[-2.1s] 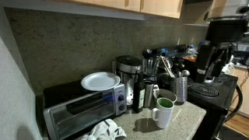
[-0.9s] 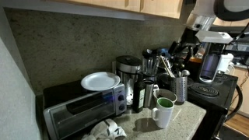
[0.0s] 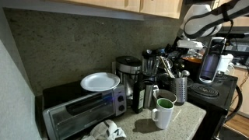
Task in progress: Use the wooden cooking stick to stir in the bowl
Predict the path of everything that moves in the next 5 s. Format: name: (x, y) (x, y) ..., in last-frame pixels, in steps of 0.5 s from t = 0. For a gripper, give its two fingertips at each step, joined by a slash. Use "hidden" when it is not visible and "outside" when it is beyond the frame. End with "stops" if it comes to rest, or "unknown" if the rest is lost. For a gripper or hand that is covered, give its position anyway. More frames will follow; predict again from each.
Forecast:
wooden cooking spoon: (172, 74) (172, 74) (172, 74) (172, 75) (172, 76) (172, 74) (171, 67) (175, 61) (179, 58) (184, 54) (179, 56)
gripper: (178, 58)/(167, 57) (176, 60)/(165, 60) (173, 62)/(164, 63) (170, 63)/(165, 64) (167, 63)/(166, 63) (166, 63)/(165, 63) (167, 54)/(166, 54) (173, 44)/(172, 44) (179, 45)/(178, 45) (184, 40)/(183, 40) (181, 40)/(179, 40)

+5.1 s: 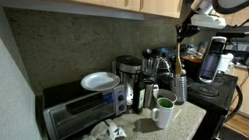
wooden cooking spoon: (178, 56) (174, 63) (169, 70) (169, 76) (170, 81) (171, 84) (168, 85) (165, 84) (166, 83) (167, 81) (167, 85)
gripper: (179, 41)/(178, 41) (173, 50)/(171, 50) (172, 56)/(171, 55) (173, 63)/(172, 63) (172, 68)/(170, 67) (173, 72)/(171, 72) (172, 72)/(170, 71) (168, 75)/(167, 74) (170, 70)/(168, 70) (171, 65)/(169, 65) (171, 74)/(169, 74)

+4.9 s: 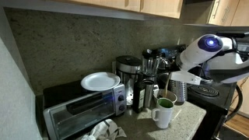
wooden cooking spoon: (167, 85) (166, 85) (166, 85) (165, 85) (164, 85) (167, 85) (167, 85) (165, 83) (166, 82) (170, 80) (169, 80)
gripper: (171, 73)/(170, 72) (170, 73)/(169, 72) (168, 70)/(167, 70) (167, 73)/(166, 73) (165, 74)/(164, 73) (169, 74)/(168, 74) (169, 70)/(168, 70) (167, 73)/(165, 73) (168, 74)/(167, 74) (173, 68)/(171, 68) (171, 68)/(170, 68)

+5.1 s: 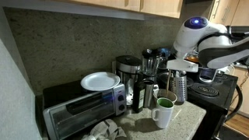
wooden cooking spoon: (168, 80) (167, 78) (165, 68) (169, 55) (177, 53) (181, 59) (183, 67) (184, 71) (185, 75) (186, 78) (185, 79)
perforated metal utensil holder: (179, 90) (179, 90) (179, 90) (179, 90) (179, 90) (179, 90) (179, 90) (181, 91) (182, 92) stops
metal mesh strainer: (166, 69) (166, 69) (166, 69) (166, 69) (166, 69) (166, 69) (167, 69) (169, 67) (171, 66) stops
gripper: (171, 69)/(170, 68) (170, 67)/(169, 67) (168, 55)/(167, 54) (173, 41)/(172, 41) (182, 37)/(180, 37) (184, 44)/(182, 44) (185, 52)/(184, 52) (187, 60)/(186, 60) (188, 62)/(186, 62) (192, 62)/(183, 63) (194, 60)/(179, 60)

